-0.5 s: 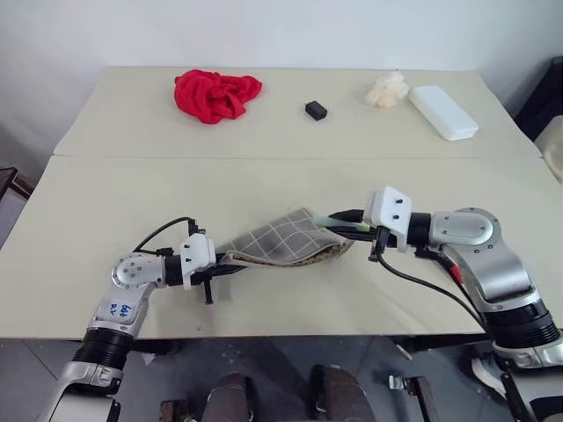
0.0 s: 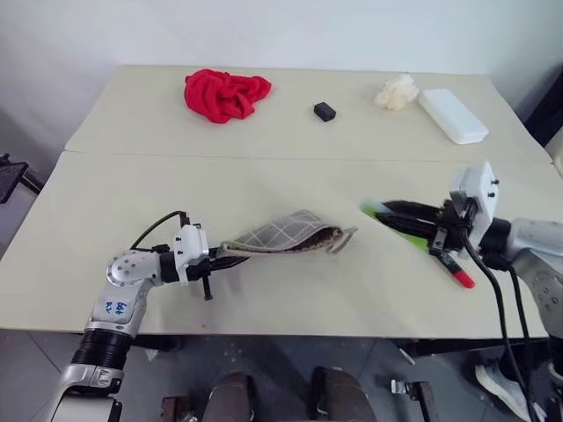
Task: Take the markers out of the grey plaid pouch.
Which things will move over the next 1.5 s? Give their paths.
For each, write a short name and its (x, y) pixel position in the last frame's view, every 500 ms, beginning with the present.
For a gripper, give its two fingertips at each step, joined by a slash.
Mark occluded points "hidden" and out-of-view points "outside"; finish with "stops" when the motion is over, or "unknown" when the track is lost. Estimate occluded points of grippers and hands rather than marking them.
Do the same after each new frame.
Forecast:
grey plaid pouch: (287, 236) (283, 229) (232, 224) (186, 234)
green marker: (395, 226) (422, 259) stops
left gripper: (250, 257)/(245, 251) (256, 242)/(249, 239) (209, 247)/(197, 233) (161, 269)/(140, 240)
right gripper: (375, 215)/(381, 203) (406, 249)/(415, 240) (388, 261)/(401, 238) (370, 277)/(385, 236)

